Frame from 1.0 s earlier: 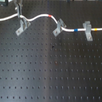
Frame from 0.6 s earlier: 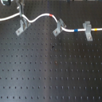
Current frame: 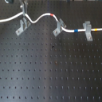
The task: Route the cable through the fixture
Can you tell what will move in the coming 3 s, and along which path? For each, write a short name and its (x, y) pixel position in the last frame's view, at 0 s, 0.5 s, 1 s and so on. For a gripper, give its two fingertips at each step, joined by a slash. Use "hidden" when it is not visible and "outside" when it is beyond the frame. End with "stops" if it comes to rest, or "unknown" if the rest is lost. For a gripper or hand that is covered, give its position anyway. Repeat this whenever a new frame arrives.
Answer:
white cable with colored bands: (51, 15) (48, 18) (48, 19) (48, 18) (49, 18) (49, 17) (50, 17)
robot gripper: (24, 16)/(25, 15) (18, 12)/(19, 11) (19, 14)/(21, 14) (20, 16)/(21, 15) (20, 16)/(22, 16) (21, 16)/(23, 16) (22, 17)/(23, 16)

